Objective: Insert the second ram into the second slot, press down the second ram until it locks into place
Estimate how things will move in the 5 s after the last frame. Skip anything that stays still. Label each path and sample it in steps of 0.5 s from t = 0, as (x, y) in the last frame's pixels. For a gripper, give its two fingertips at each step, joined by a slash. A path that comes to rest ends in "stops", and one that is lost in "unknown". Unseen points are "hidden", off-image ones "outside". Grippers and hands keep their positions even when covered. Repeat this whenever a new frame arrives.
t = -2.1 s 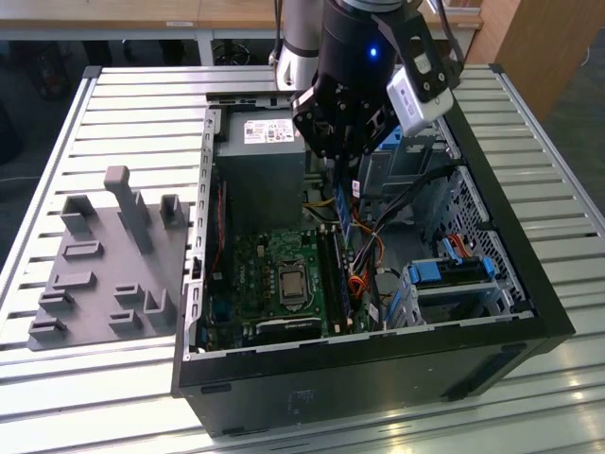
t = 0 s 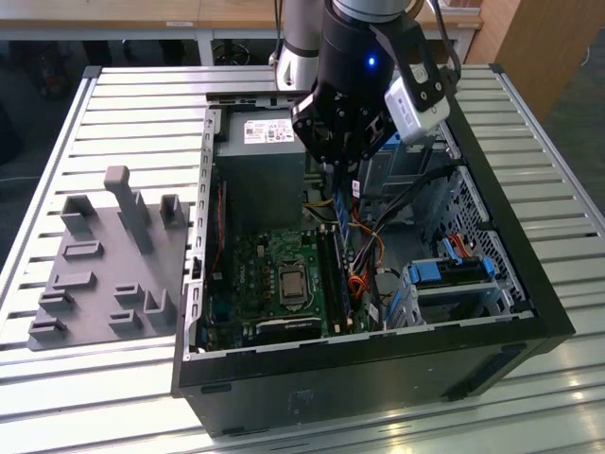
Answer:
blue RAM stick: (341, 217) (341, 218) (341, 219) (340, 221) (340, 222) (340, 223) (339, 225) (339, 226) (339, 228) stops
black robot gripper: (336, 201)/(342, 201) (336, 203)/(342, 203) (335, 204)/(342, 204) (335, 205)/(341, 205) (335, 207)/(341, 207) (334, 208)/(341, 208) (334, 210)/(340, 210) (334, 211)/(340, 211) (333, 213)/(340, 213) (333, 215)/(339, 215) (333, 218)/(339, 218)

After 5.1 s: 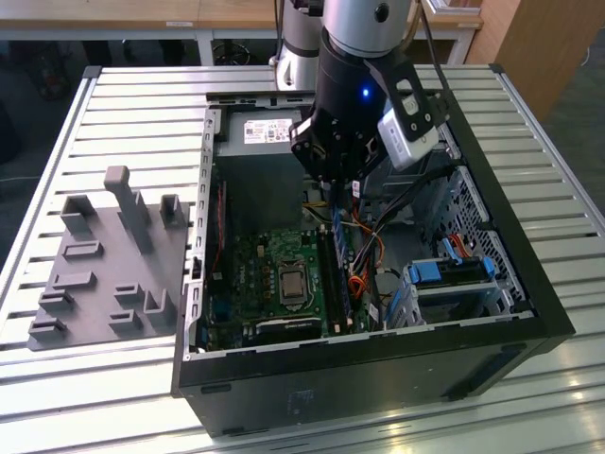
blue RAM stick: (337, 233) (337, 234) (337, 236) (336, 237) (335, 239) (335, 240) (335, 244) (335, 246) (335, 248) stops
black robot gripper: (333, 219)/(339, 219) (332, 220)/(339, 220) (332, 222)/(338, 222) (331, 223)/(338, 223) (331, 224)/(337, 224) (330, 226)/(337, 226) (330, 230)/(337, 230) (330, 233)/(337, 233) (330, 235)/(337, 235) stops

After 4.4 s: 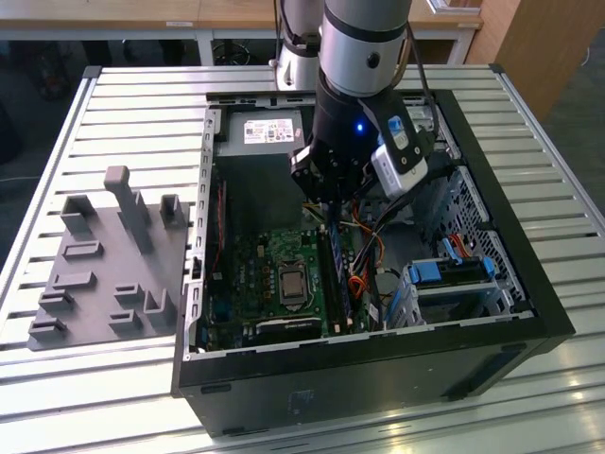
blue RAM stick: (336, 250) (335, 252) (335, 254) (335, 256) (335, 258) (334, 260) (334, 260) (334, 261) (334, 262) stops
black robot gripper: (331, 236)/(337, 236) (331, 239)/(336, 239) (330, 241)/(336, 241) (330, 244)/(336, 244) (330, 246)/(336, 246) (330, 247)/(335, 247) (330, 248)/(335, 248) (329, 249)/(335, 249) (329, 250)/(335, 250) stops

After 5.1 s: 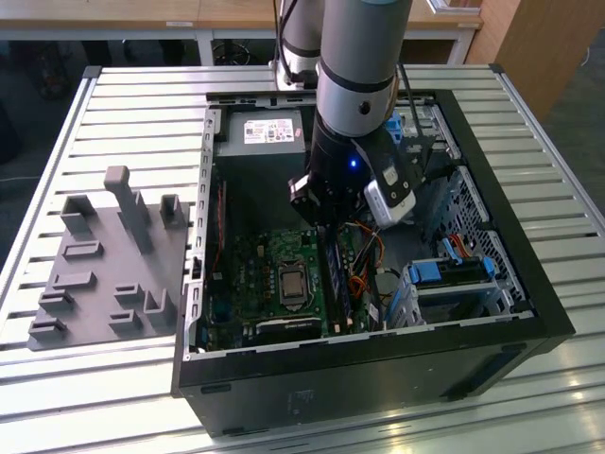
black robot gripper: (328, 254)/(334, 254) (328, 256)/(334, 256) (328, 257)/(334, 257) (328, 258)/(334, 258) (328, 260)/(334, 260) (329, 262)/(335, 262) (329, 264)/(335, 264) stops

